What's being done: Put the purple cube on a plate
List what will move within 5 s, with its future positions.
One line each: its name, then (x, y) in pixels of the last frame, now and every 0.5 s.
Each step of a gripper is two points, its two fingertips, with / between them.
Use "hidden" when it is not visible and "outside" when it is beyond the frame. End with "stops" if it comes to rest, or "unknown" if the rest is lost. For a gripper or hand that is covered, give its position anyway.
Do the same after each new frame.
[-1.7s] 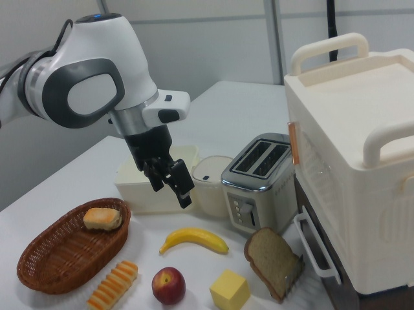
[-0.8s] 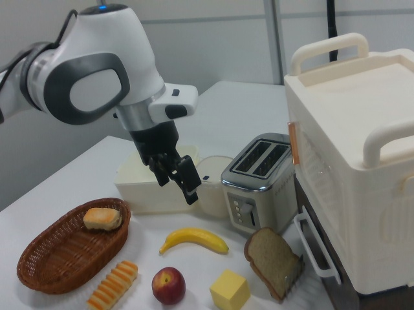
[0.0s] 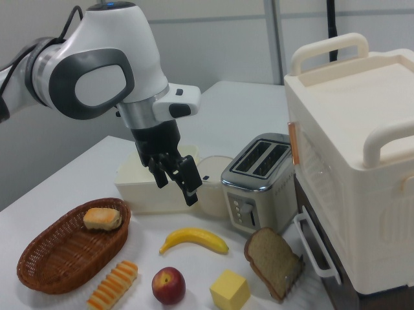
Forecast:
gripper: (192, 203)/(165, 187) (192, 206)/(165, 190) (178, 229)/(152, 212) (165, 282)/(139, 261) (177, 300)/(153, 275) (188, 293)/(166, 267) (189, 282)/(167, 260) (185, 283)/(164, 262) (186, 288)/(165, 267) outside/(171, 292) outside

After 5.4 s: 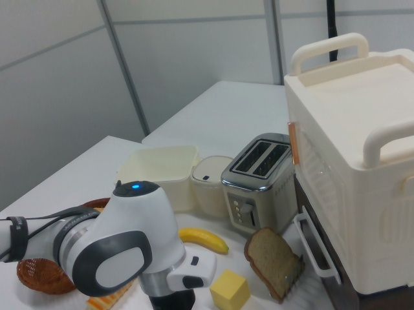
gripper: outside outside outside outside outside outside outside outside outside outside (198, 241)/(176, 222)

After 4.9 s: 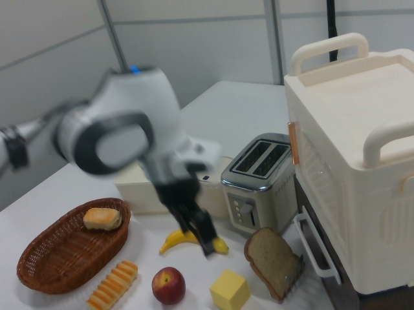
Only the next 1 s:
gripper: (212, 256)/(190, 235) (173, 221)/(151, 206) (171, 213)/(148, 199)

